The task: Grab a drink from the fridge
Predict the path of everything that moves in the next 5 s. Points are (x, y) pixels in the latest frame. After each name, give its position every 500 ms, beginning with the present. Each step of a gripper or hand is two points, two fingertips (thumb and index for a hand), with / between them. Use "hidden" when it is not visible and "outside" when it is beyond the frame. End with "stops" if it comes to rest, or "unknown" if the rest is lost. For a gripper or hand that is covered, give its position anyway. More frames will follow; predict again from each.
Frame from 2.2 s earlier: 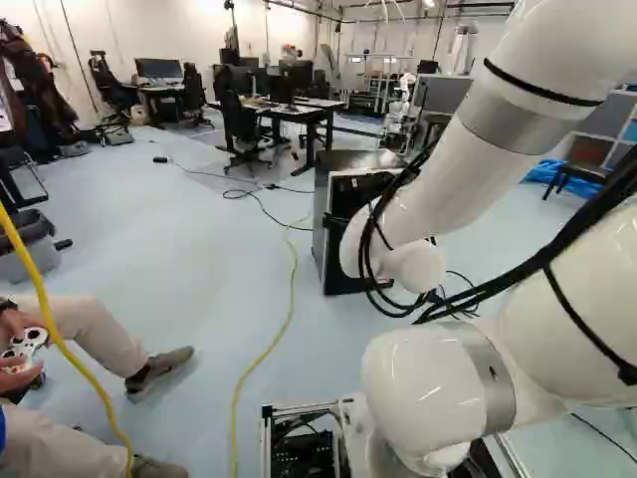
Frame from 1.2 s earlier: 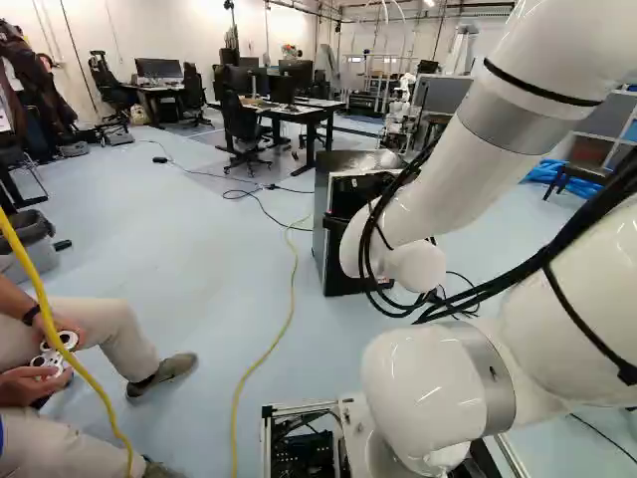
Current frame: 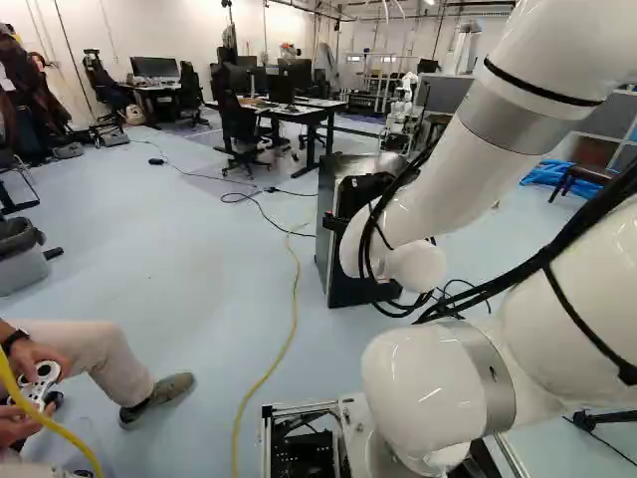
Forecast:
black mini fridge door: (375, 244) (380, 249) (385, 253) stops
silver game controller: (34, 389) (27, 411) (22, 432) (19, 445) stops
human hand (wearing watch) on the right: (32, 379)/(63, 377) (24, 400)/(57, 396) (16, 422)/(51, 417) (12, 435)/(48, 433) stops
human hand on the left: (25, 409)/(54, 405) (26, 432)/(48, 427) (20, 451)/(42, 448) (10, 458)/(39, 462) (11, 449)/(38, 461) (10, 451)/(38, 460) (8, 452)/(38, 460) stops
robot's right gripper: (329, 214)/(373, 213) (329, 214)/(373, 213) (329, 214)/(373, 213) (329, 214)/(373, 213) (330, 212)/(373, 212) (331, 210)/(373, 214) (335, 206)/(375, 213) (340, 205)/(379, 214) (347, 205)/(385, 216) stops

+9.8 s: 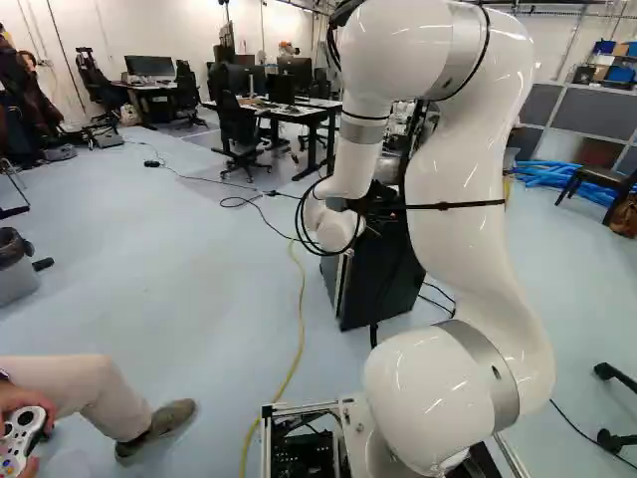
black mini fridge door: (390, 261) (390, 262) (391, 264) (393, 266) (395, 269) (398, 273) (401, 277) (404, 281) (410, 285) (417, 289) (423, 293)
robot's right gripper: (357, 202)/(391, 217) (359, 205)/(393, 219) (360, 207)/(395, 221) (364, 210)/(400, 224) (369, 212)/(405, 228) (375, 216)/(412, 233) (383, 222)/(422, 239) (394, 228)/(435, 248) (406, 235)/(449, 257) (420, 243)/(465, 268) (439, 250)/(486, 281)

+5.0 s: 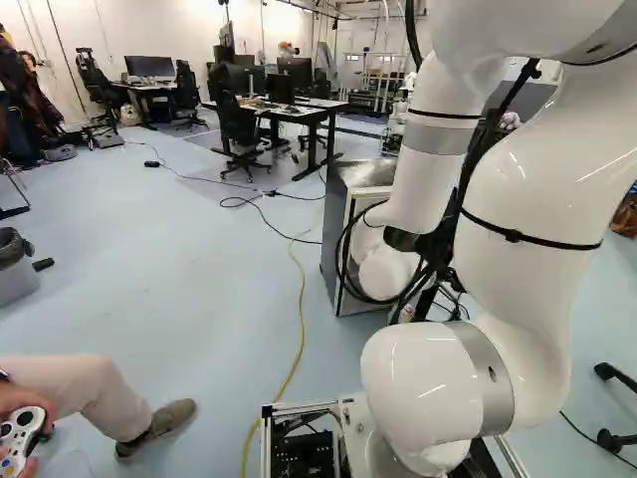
black mini fridge door: (423, 293) (430, 294) (436, 296) (445, 297) (454, 295) (467, 292) (476, 288) (478, 286) (481, 284) stops
robot's right gripper: (439, 250)/(486, 281) (461, 257)/(510, 293) (478, 262)/(528, 301) (496, 265)/(544, 308) (516, 269)/(562, 314) (533, 270)/(577, 316) (549, 267)/(589, 314) (566, 265)/(602, 311) (569, 266)/(606, 312) (542, 256)/(589, 298) (507, 247)/(559, 282)

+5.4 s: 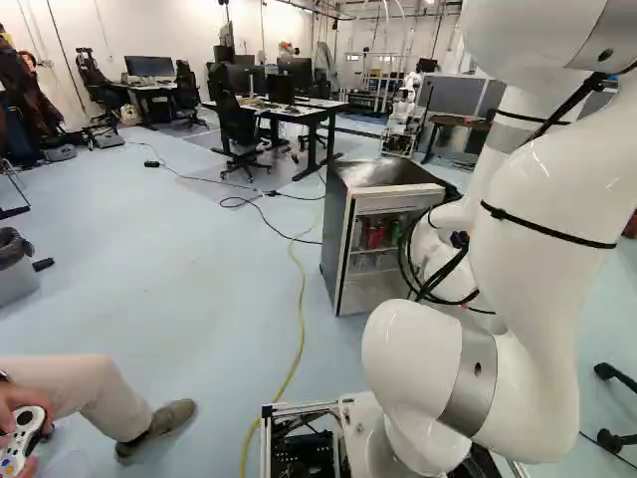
robot's right gripper: (472, 238)/(524, 265) (430, 224)/(477, 240) (403, 218)/(444, 226) (386, 220)/(422, 224) (375, 226)/(409, 228) (373, 233)/(407, 235) (371, 240)/(404, 243) (369, 247)/(400, 249) (367, 248)/(398, 249) (365, 248)/(395, 249) (363, 247)/(392, 247)

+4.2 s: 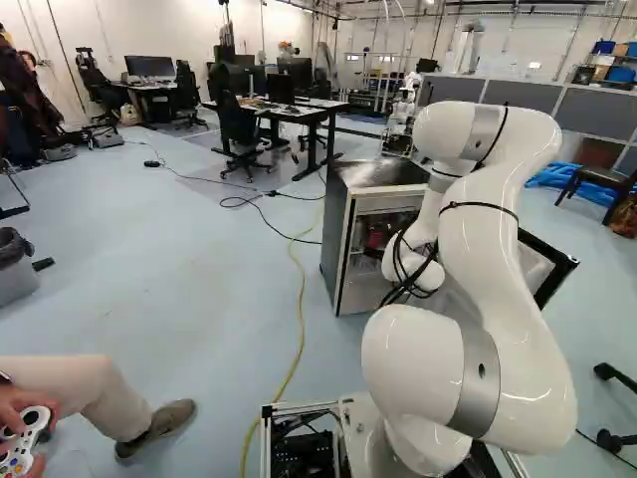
robot's right gripper: (366, 248)/(397, 249) (364, 248)/(394, 249) (362, 247)/(391, 246) (362, 244)/(390, 244) (362, 243)/(389, 242) (362, 243)/(388, 242) (364, 243)/(385, 242) (364, 242)/(384, 241) (363, 240)/(383, 239) stops

